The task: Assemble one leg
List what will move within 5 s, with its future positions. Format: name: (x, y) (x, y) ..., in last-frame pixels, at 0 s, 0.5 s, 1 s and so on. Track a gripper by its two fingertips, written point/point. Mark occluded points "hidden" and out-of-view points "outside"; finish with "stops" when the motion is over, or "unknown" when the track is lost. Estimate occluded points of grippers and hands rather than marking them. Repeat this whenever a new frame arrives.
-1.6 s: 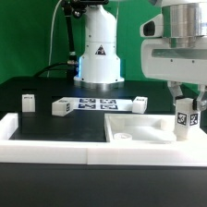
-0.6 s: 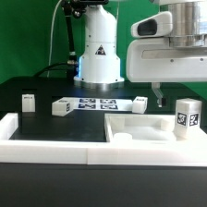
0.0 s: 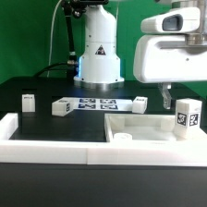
gripper: (173, 109)/outside (174, 110)/(200, 108) (180, 110)/(194, 108) (176, 109)/(193, 109) (180, 110)/(196, 111) (182, 109)/(193, 112) (184, 109)/(192, 112) (175, 107)/(202, 113) (171, 106)/outside (170, 111)/outside (171, 114)/(205, 112)

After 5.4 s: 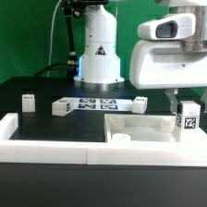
gripper: (180, 113)/(197, 112) (179, 113)/(197, 113) (180, 112)/(196, 115) (184, 111)/(193, 116) (185, 111)/(190, 116) (179, 110)/(197, 120) (174, 109)/(205, 118) (171, 112)/outside (170, 113)/outside (169, 114)/(205, 115) (179, 114)/(196, 115)

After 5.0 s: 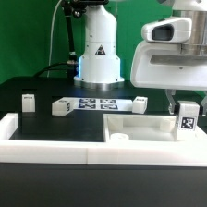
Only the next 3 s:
gripper: (179, 114)/(196, 115) (176, 114)/(194, 117) (184, 114)/(198, 118) (186, 113)/(196, 117) (191, 114)/(193, 118) (190, 113)/(190, 119) (190, 112)/(191, 121)

